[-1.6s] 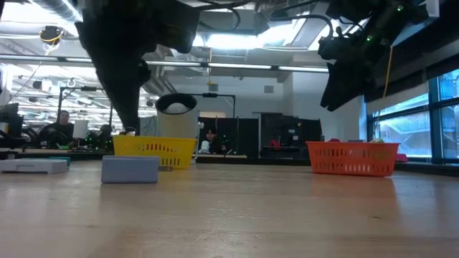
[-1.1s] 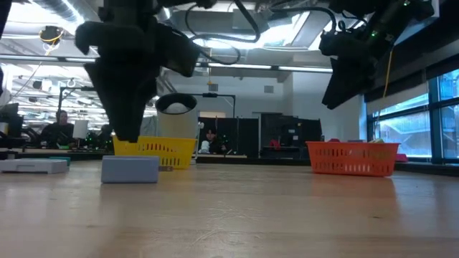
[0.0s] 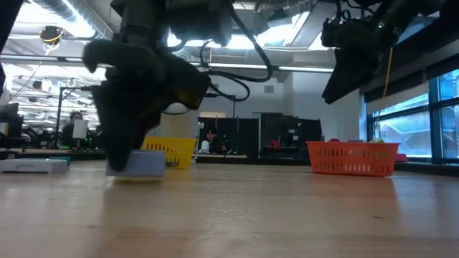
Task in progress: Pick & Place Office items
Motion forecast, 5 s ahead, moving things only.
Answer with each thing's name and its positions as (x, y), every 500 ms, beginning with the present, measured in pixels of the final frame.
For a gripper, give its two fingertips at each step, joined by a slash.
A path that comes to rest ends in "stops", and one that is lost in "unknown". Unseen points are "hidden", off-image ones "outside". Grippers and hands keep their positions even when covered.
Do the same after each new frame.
white charger block: (137, 163) hidden hidden hidden hidden hidden hidden hidden hidden hidden (316, 71)
robot's left gripper: (126, 171)/(119, 169) (158, 112)/(154, 77) outside outside outside outside outside outside outside (201, 23)/(193, 0) (166, 60)/(165, 44)
robot's right gripper: (324, 98)/(327, 103) (337, 88)/(330, 95) outside outside outside outside outside outside outside (293, 39)/(291, 45) (319, 63)/(318, 68)

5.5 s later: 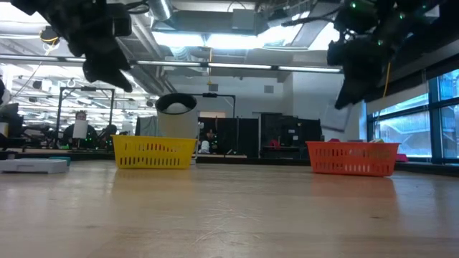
white charger block: (336, 115) (351, 138) stops
flat white case: (33, 166) (33, 166) (33, 166) (33, 166) (33, 166) (33, 166) (33, 166) (37, 161) (92, 142) (146, 125) (148, 128)
robot's left gripper: (131, 87)/(131, 70) (117, 92)/(114, 73) (93, 110)/(92, 97) (53, 147)/(38, 152) (55, 153)/(33, 153) (48, 164)/(24, 167) (47, 172)/(25, 176) (50, 165)/(37, 167) (120, 131)/(114, 131) (154, 123)/(155, 123) (154, 122)/(154, 120)
robot's right gripper: (336, 108)/(337, 112) (351, 131)/(353, 135) (343, 125)/(347, 133) (314, 75)/(315, 89) (314, 66)/(313, 81) (311, 44)/(306, 64) (314, 41)/(308, 60) (314, 40)/(308, 60) (317, 37)/(309, 58) (322, 32)/(312, 54) (323, 32)/(313, 54)

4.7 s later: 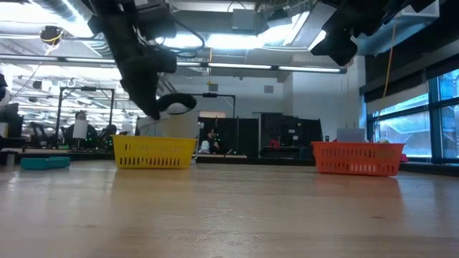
flat white case: (153, 123) (144, 131) (142, 140) hidden hidden hidden hidden hidden hidden hidden hidden
teal plastic item: (45, 163) (45, 163) (45, 163) (45, 163) (45, 163) (45, 163) (45, 163) (44, 163) (54, 152) (64, 141) (70, 135)
robot's left gripper: (158, 121)/(159, 119) (147, 130)/(147, 128) (146, 138)/(149, 135) (142, 110)/(150, 105) (78, 90)/(92, 87) (52, 120)/(75, 124) (39, 134)/(62, 143) (40, 159)/(64, 165) (38, 164)/(60, 169) (47, 163)/(58, 167) (82, 113)/(92, 114)
robot's right gripper: (323, 31)/(313, 53) (323, 31)/(313, 53) (323, 31)/(313, 54) (324, 32)/(313, 54) (334, 30)/(319, 51) (343, 26)/(325, 45) (357, 17)/(334, 39) (367, 11)/(340, 35) stops

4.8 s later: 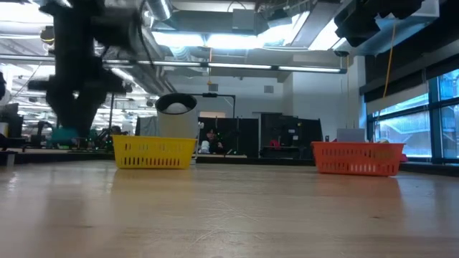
robot's left gripper: (70, 140)/(80, 142) (128, 95)/(137, 92) (147, 133)/(154, 132) (145, 146)/(152, 146) (145, 144)/(154, 143) (157, 97)/(167, 91) (10, 10)/outside outside outside outside outside
robot's right gripper: (365, 12)/(339, 35) (363, 12)/(337, 34) (358, 10)/(334, 33) (358, 9)/(334, 33) (357, 9)/(335, 34) (357, 8)/(335, 34) (351, 10)/(333, 36) (349, 31)/(332, 54) (355, 50)/(333, 65) (363, 45)/(338, 61) (383, 35)/(350, 54)

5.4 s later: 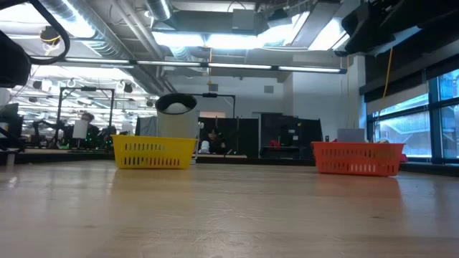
pink marker: hidden hidden hidden (142, 91) (139, 109) (135, 132) hidden hidden hidden hidden hidden
robot's left gripper: outside outside (111, 51)/(127, 42) (133, 75)/(141, 76) (131, 127)/(138, 126) (135, 131)/(141, 130) (138, 149)/(144, 147) (150, 121)/(158, 115) (66, 68)/(60, 57) outside outside
robot's right gripper: (381, 33)/(349, 52) (381, 33)/(349, 52) (380, 33)/(348, 52) (365, 33)/(341, 55) (360, 34)/(337, 55) (329, 33)/(313, 50) (321, 37)/(307, 53) (323, 36)/(308, 52) (324, 33)/(309, 51) (323, 31)/(310, 53) (317, 25)/(307, 48)

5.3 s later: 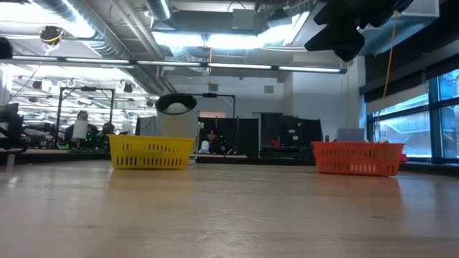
robot's left gripper: outside outside outside outside outside (172, 41)/(172, 29) outside outside outside outside outside
robot's right gripper: (316, 24)/(307, 49) (315, 22)/(306, 48) (313, 22)/(305, 47) (316, 13)/(307, 40) (311, 4)/(301, 32) (248, 17)/(248, 25) outside outside outside outside outside

